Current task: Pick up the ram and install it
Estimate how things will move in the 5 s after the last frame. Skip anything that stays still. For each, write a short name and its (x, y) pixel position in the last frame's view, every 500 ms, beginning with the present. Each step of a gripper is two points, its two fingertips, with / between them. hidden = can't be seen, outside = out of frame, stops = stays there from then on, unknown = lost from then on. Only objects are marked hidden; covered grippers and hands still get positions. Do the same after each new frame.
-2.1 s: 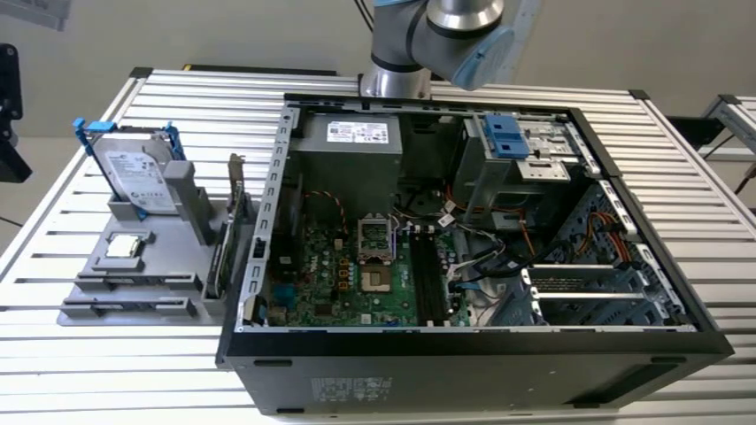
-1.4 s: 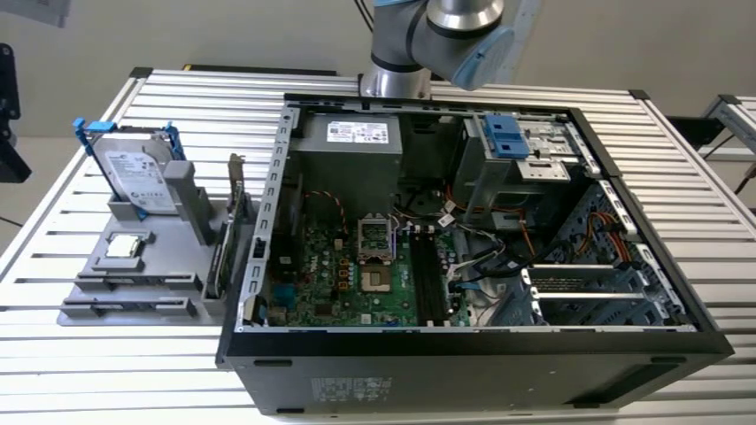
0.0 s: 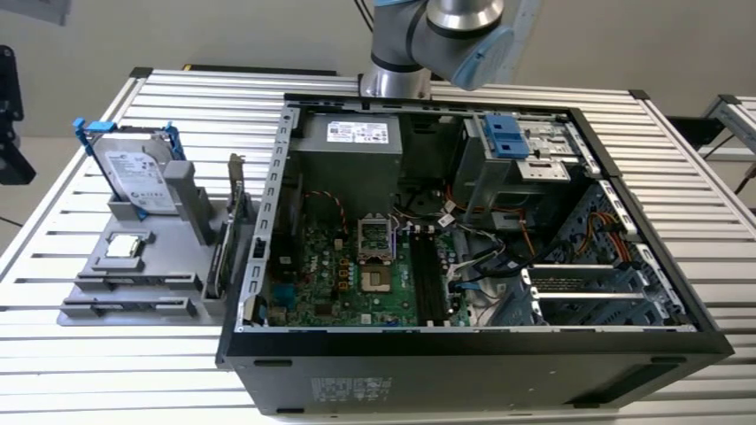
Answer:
gripper: (26, 180)/(26, 180) (31, 183)/(31, 183) (32, 184)/(32, 184) (33, 186)/(33, 186) (35, 187)/(35, 187) (36, 189)/(36, 189) (37, 191)/(37, 191) (38, 193)/(38, 193) (39, 195)/(39, 195) stops

